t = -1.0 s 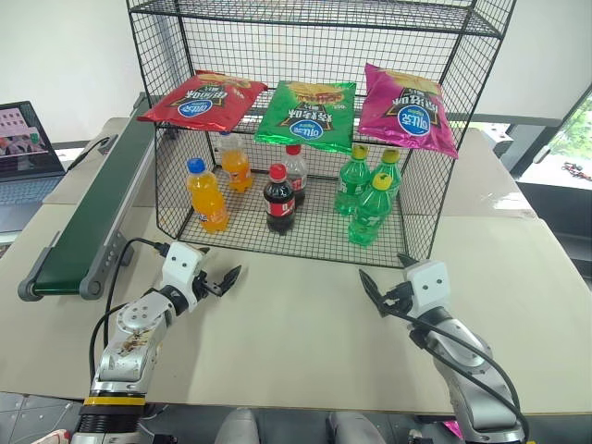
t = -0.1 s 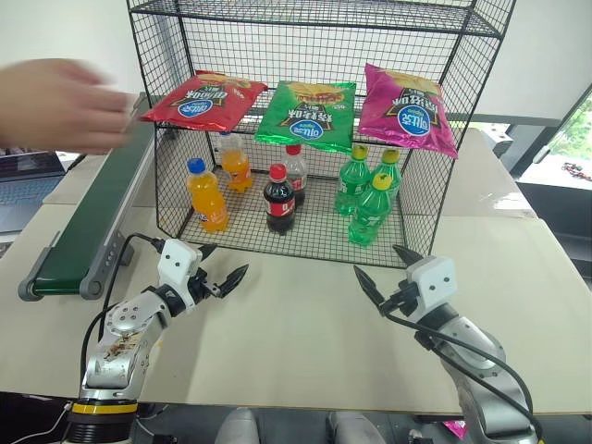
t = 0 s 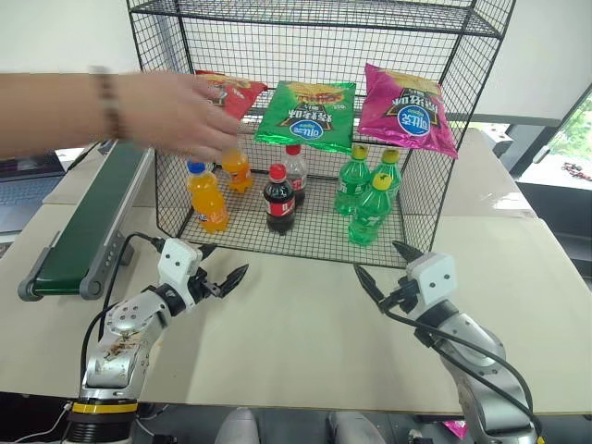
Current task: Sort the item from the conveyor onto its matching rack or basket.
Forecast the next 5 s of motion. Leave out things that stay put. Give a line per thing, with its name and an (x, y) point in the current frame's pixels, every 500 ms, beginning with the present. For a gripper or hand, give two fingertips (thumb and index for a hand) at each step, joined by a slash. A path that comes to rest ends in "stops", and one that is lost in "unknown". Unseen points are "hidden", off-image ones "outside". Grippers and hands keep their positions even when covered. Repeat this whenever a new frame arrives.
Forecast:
green chip bag: (308, 115) (237, 59) (152, 68) (139, 103) (117, 138) (108, 160) (93, 189) (73, 224) (60, 251) (75, 223) (91, 195)
left gripper: (218, 243)/(249, 264) (218, 243)/(250, 263) (216, 245)/(247, 266) (212, 250)/(244, 269) (175, 267)/(207, 273) (59, 282)/(73, 306) (14, 287)/(35, 317) (8, 291)/(31, 322) (11, 281)/(34, 309) (39, 217)/(56, 235) (67, 152)/(78, 162)
right gripper: (353, 263)/(392, 241) (352, 261)/(391, 239) (348, 262)/(386, 239) (344, 263)/(381, 240) (319, 260)/(349, 228) (291, 280)/(305, 227) (280, 294)/(280, 230) (282, 296)/(281, 231) (284, 292)/(285, 228) (290, 266)/(300, 209) (296, 241)/(316, 190)
human hand: (215, 102)/(226, 93) (178, 9)/(190, 0) (121, 55)/(141, 61) (126, 110)/(140, 121) (61, 144)/(66, 152) outside outside outside outside outside outside

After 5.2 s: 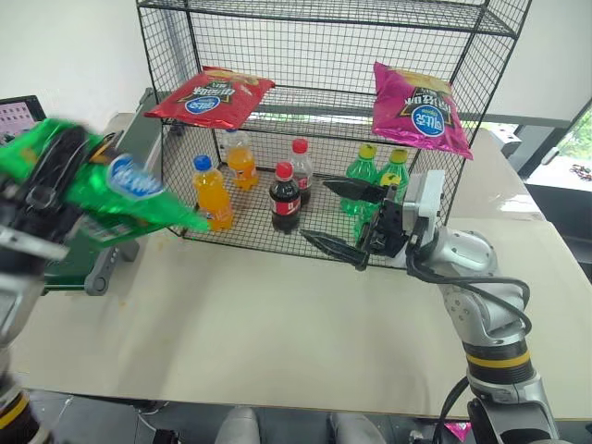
green chip bag: (97, 183) (216, 124) (283, 85) (332, 55) (330, 78) (325, 99) (319, 111) (325, 117) (324, 114) (321, 112) (318, 113)
left gripper: (78, 127)/(87, 132) (173, 58)/(184, 60) (245, 22)/(255, 23) (289, 7)/(298, 8) (285, 43)/(292, 46) (280, 77)/(286, 81) (275, 97)/(281, 101) (282, 95)/(289, 100) (286, 79)/(292, 83) (271, 99)/(277, 103) (229, 185)/(247, 190)
right gripper: (299, 230)/(322, 182) (320, 206)/(356, 166) (338, 187)/(387, 152) (348, 176)/(405, 143) (347, 175)/(404, 143) (346, 176)/(403, 145) (346, 179)/(402, 148) (344, 177)/(401, 146) (346, 174)/(403, 143) (347, 188)/(403, 159) (353, 234)/(402, 214)

